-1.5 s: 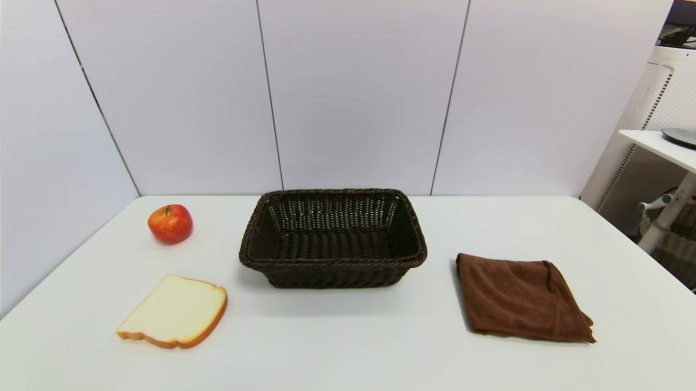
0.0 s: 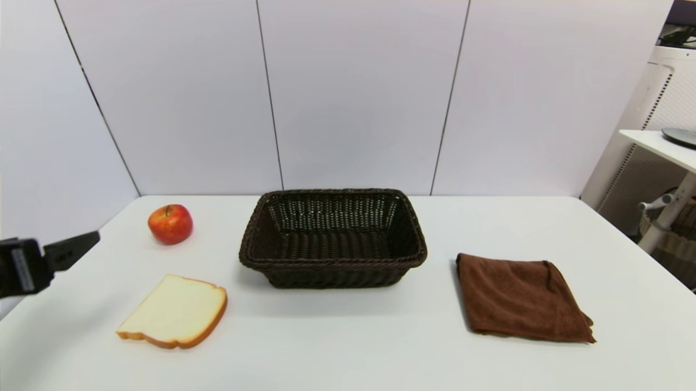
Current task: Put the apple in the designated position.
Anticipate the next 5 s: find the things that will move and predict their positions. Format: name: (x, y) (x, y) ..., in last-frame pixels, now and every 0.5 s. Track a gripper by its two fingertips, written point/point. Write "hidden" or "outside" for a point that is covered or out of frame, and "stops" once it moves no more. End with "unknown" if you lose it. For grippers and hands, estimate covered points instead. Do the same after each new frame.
red apple: (171, 224) (171, 224) (171, 224) (174, 223) (174, 206) (195, 179) (258, 226) (306, 312) (322, 323) (331, 330) (337, 334)
robot's left gripper: (6, 241)/(92, 234) (126, 195)/(180, 192) (155, 214)/(201, 210) (166, 217)/(199, 215) (165, 199)/(198, 198) (184, 160)/(217, 167) (270, 198)/(294, 230) (321, 286)/(343, 346) (333, 300)/(356, 355) (344, 305)/(368, 358) (345, 317)/(368, 372)

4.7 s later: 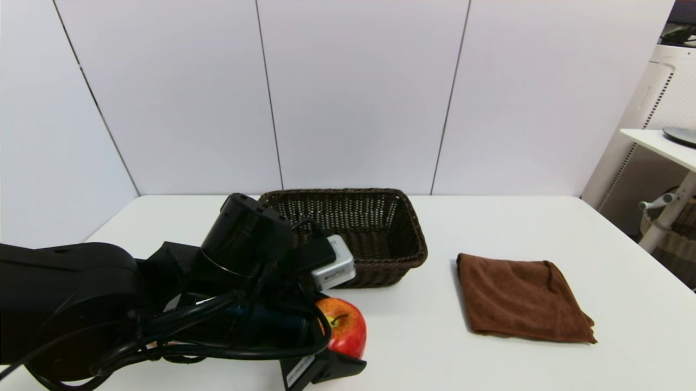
robot's left gripper: (344, 310)/(368, 364) (346, 316)/(369, 369) (351, 295)/(376, 338) (335, 306)/(359, 348) (328, 298)/(357, 348) (321, 277)/(355, 333) (255, 248)/(295, 305) (91, 236)/(153, 278) outside/(57, 374) outside outside

